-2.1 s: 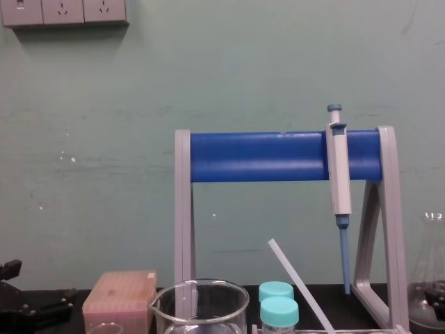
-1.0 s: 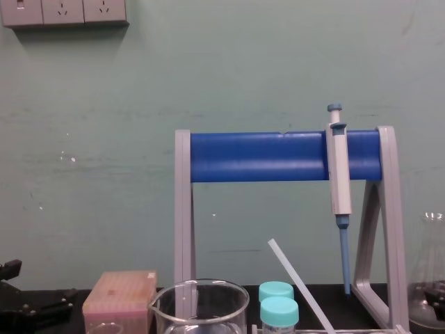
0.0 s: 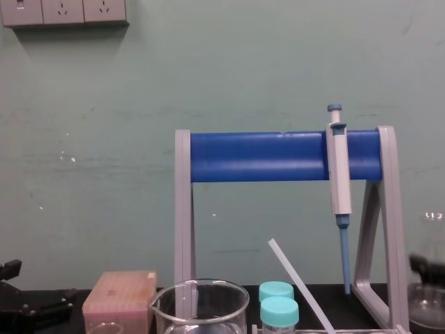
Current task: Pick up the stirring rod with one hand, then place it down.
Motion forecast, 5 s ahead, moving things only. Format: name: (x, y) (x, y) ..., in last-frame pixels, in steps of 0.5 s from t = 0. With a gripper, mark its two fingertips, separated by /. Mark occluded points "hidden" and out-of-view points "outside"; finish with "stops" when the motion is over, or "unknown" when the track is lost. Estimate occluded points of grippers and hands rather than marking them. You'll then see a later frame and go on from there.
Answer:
white stirring rod: (329, 328) (329, 328) (329, 328) (329, 328) (329, 328) (329, 328) (329, 327) (328, 327) (329, 319) (334, 282) (354, 184)
right gripper: (423, 273)/(412, 262) (351, 258)/(357, 246) (279, 243)/(303, 230) (249, 245)/(280, 232) (247, 260)/(276, 244) (245, 274)/(273, 257) (249, 277)/(270, 262) (256, 272)/(268, 264) (264, 258)/(268, 254) (278, 204)/(282, 201) (309, 102)/(312, 101)

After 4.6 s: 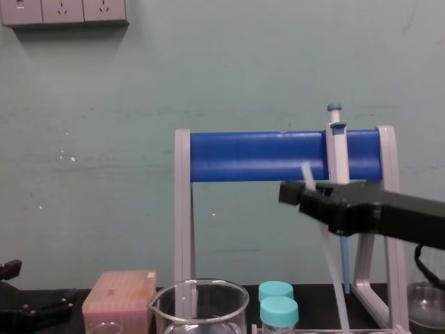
white stirring rod: (334, 274) (359, 162) (376, 95) (378, 99) (377, 103) (376, 105) (376, 109) (374, 112) (362, 183) (353, 251) (348, 286)
right gripper: (281, 193)/(284, 191) (316, 79)/(319, 79) (338, 11)/(341, 13) (339, 15)/(343, 17) (337, 21)/(341, 22) (337, 24)/(340, 25) (336, 27)/(339, 28) (334, 30)/(337, 31) (321, 98)/(324, 98) (308, 167)/(312, 165) (300, 201)/(304, 199)

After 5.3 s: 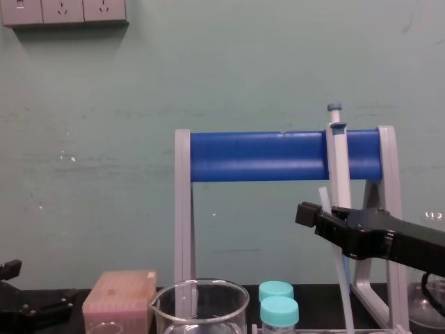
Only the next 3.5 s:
white stirring rod: (346, 299) (342, 315) (343, 319) (343, 319) (343, 325) (339, 328) stops
right gripper: (297, 214)/(301, 212) (293, 232)/(298, 229) (293, 236)/(298, 233) (286, 236)/(301, 230) (278, 238)/(305, 227) (287, 243)/(316, 229) (341, 259)/(355, 247) (395, 274)/(393, 265)

